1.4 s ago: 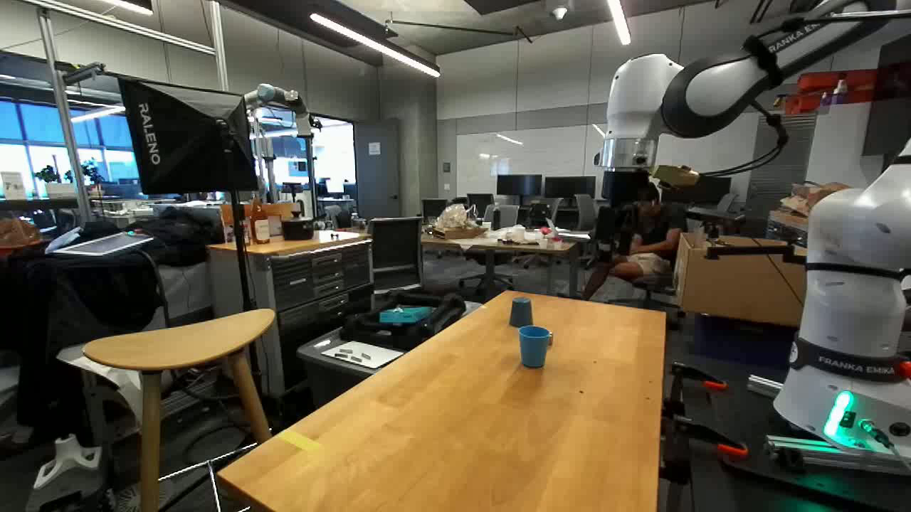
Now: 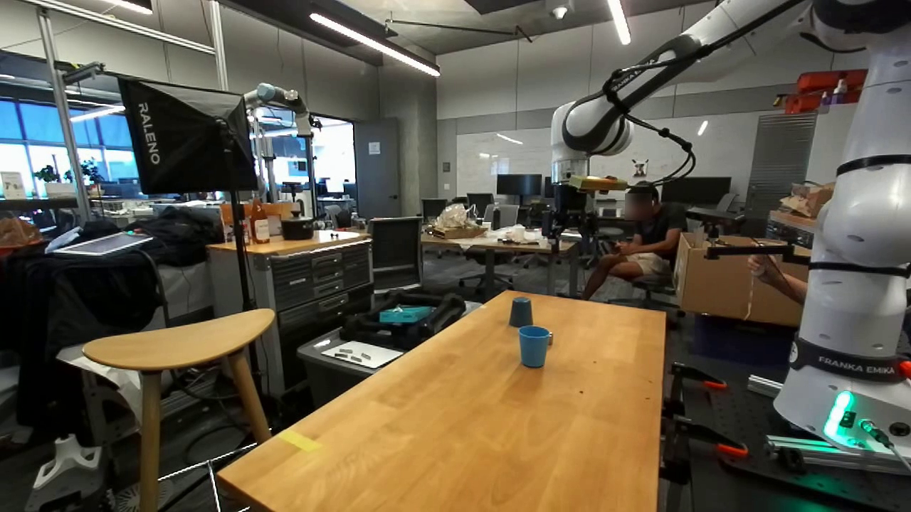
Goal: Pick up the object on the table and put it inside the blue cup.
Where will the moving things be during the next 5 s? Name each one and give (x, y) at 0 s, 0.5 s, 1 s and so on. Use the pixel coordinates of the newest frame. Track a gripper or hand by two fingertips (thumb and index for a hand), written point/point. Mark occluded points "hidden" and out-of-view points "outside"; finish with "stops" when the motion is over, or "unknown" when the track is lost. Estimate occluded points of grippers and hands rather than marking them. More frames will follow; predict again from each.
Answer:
human hand: (759, 257)/(749, 259) (753, 277)/(743, 279) (748, 296)/(738, 299) (746, 308)/(736, 312) (751, 305)/(740, 308) (754, 302)/(743, 303) (754, 298)/(743, 299) (753, 294)/(742, 296) (753, 293)/(742, 294) (751, 297)/(740, 298) (749, 301)/(738, 302)
gripper: (585, 253)/(557, 255) (575, 288)/(544, 290) (562, 317)/(532, 315) (562, 334)/(533, 333) (555, 339)/(534, 338) (552, 341)/(534, 340) (551, 344)/(532, 342) (540, 339)/(538, 339) (544, 337)/(532, 335) (552, 332)/(524, 329) (551, 331)/(527, 328)

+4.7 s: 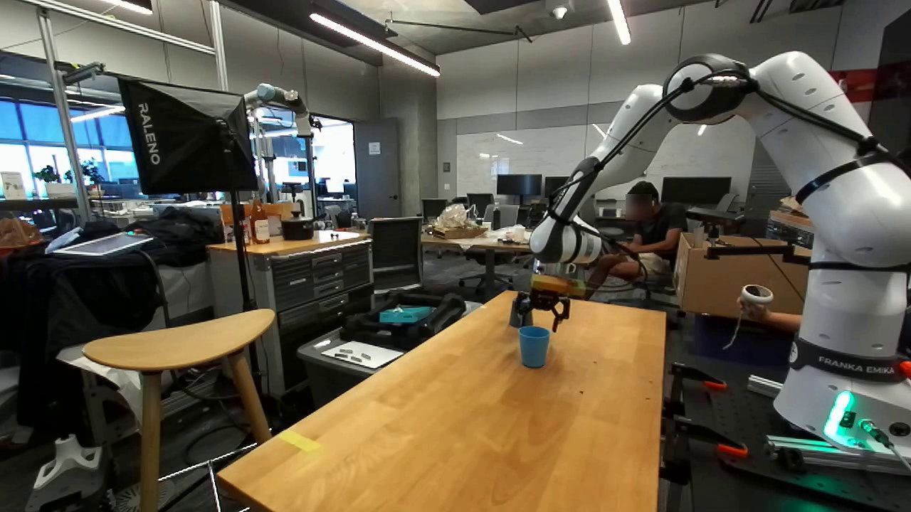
small wooden block: hidden hidden hidden (531, 310) (531, 309) (531, 312) (532, 330) hidden hidden hidden hidden
human hand: (750, 299)/(739, 300) (749, 302)/(738, 304) (755, 285)/(743, 286) (763, 261)/(750, 265) (754, 264)/(741, 268) (742, 274)/(729, 278) (740, 286)/(727, 290) (743, 296)/(731, 298) (747, 286)/(735, 288) (758, 258)/(747, 262) (776, 227)/(764, 233)
gripper: (553, 331)/(524, 327) (549, 332)/(530, 329) (545, 332)/(535, 330) (539, 318)/(529, 316) (539, 297)/(528, 296) (537, 313)/(526, 313) (538, 329)/(527, 329) (544, 344)/(533, 344) (544, 343)/(534, 343) (543, 329)/(524, 329) (532, 298)/(530, 298)

